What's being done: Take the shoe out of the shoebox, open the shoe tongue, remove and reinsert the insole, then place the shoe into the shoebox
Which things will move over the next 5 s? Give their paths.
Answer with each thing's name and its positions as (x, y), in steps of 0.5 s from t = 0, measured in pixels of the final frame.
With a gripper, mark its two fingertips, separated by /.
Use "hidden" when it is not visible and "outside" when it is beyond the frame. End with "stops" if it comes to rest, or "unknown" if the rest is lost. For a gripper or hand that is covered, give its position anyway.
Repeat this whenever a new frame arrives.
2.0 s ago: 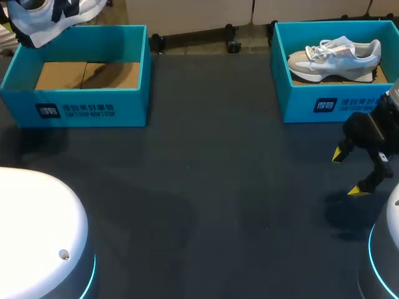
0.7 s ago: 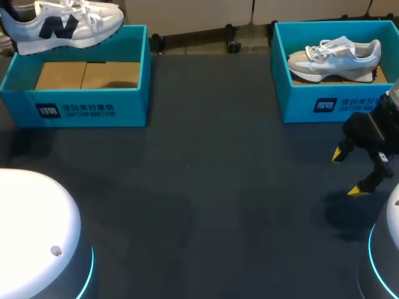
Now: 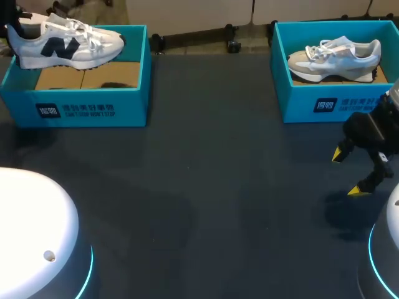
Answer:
white sneaker with black logo: (66, 44) (68, 46) (76, 61) (76, 70) (77, 77) (79, 79) (79, 83) (81, 86) stops
robot's left gripper: (18, 45)/(10, 45) (21, 50)/(13, 49) (31, 63)/(24, 63) (30, 77)/(23, 77) (29, 80)/(22, 79) (36, 86)/(29, 85) (34, 91)/(27, 91) (37, 96)/(31, 96) (40, 99)/(33, 98) (49, 95)/(26, 95) (49, 86)/(21, 86)

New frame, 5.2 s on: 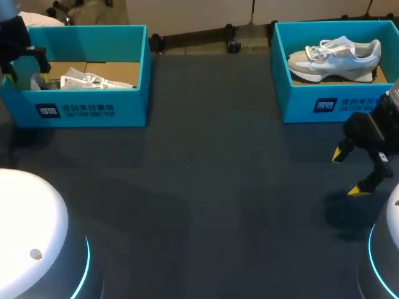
robot's left gripper: (45, 80)/(16, 80) (35, 66)/(4, 67) (29, 63)/outside stops
robot's right gripper: (351, 194)/(337, 164) (351, 194)/(337, 164) (351, 194)/(337, 164) (355, 183)/(346, 154) (349, 132)/(356, 110) (345, 129)/(359, 109) (350, 96)/(377, 83) (347, 92)/(375, 79) (353, 76)/(384, 65) (349, 48)/(376, 39) (348, 45)/(376, 36)

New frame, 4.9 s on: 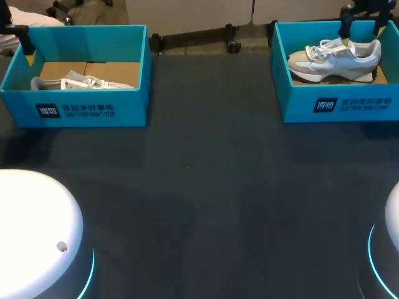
robot's right gripper: (346, 45)/(374, 36) (347, 42)/(376, 33) (356, 42)/(384, 33) (363, 45)/(385, 39) (366, 51)/(387, 47) (366, 59)/(383, 56) (365, 63)/(385, 60) (362, 67)/(381, 65) (364, 68)/(377, 66) (359, 68)/(379, 67) (369, 66)/(375, 65)

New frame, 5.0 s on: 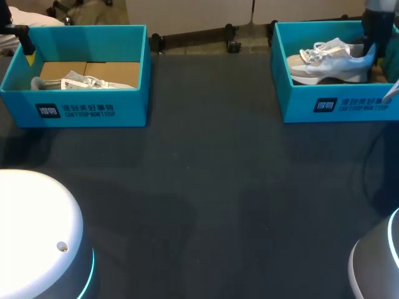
beige and white sneaker: (331, 62) (338, 40) (345, 17) (340, 2) (317, 11) (296, 37) (276, 70) (256, 107) (244, 136) (232, 163) (219, 192)
robot's right gripper: (369, 66)/(375, 65) (379, 46)/(385, 45) (395, 16)/outside outside (371, 19)/(378, 18) (358, 39)/(366, 39) (335, 70)/(342, 70) (313, 120)/(321, 121) (310, 126)/(317, 126) (289, 167)/(296, 166) (278, 183)/(285, 182)

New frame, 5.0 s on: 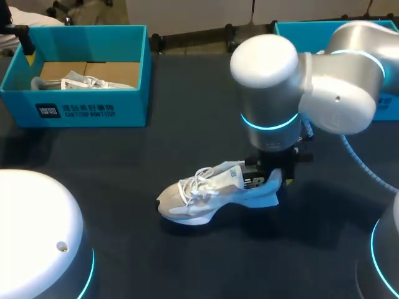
beige and white sneaker: (219, 192) (213, 201) (209, 208) stops
robot's right gripper: (278, 183)/(285, 182) (272, 189)/(279, 189) (266, 203)/(273, 202) (265, 205)/(272, 205) (250, 200)/(283, 199) (252, 178)/(289, 173) (279, 173)/(311, 161) (295, 164)/(320, 151) (309, 172)/(317, 155) (310, 184)/(317, 160) (315, 196)/(322, 170)

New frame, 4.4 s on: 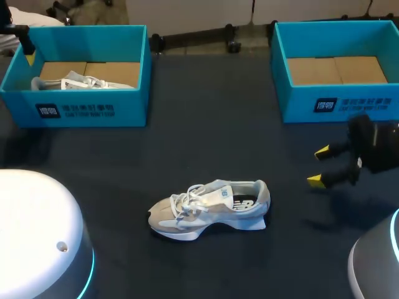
robot's right gripper: (310, 181)/(317, 159) (316, 191)/(325, 165) (309, 203)/(309, 174) (314, 208)/(308, 180) (301, 213)/(295, 184) (285, 216)/(279, 186) (272, 221)/(265, 192) (262, 220)/(255, 190) (255, 220)/(249, 190) (249, 220)/(243, 190) (245, 220)/(240, 195)

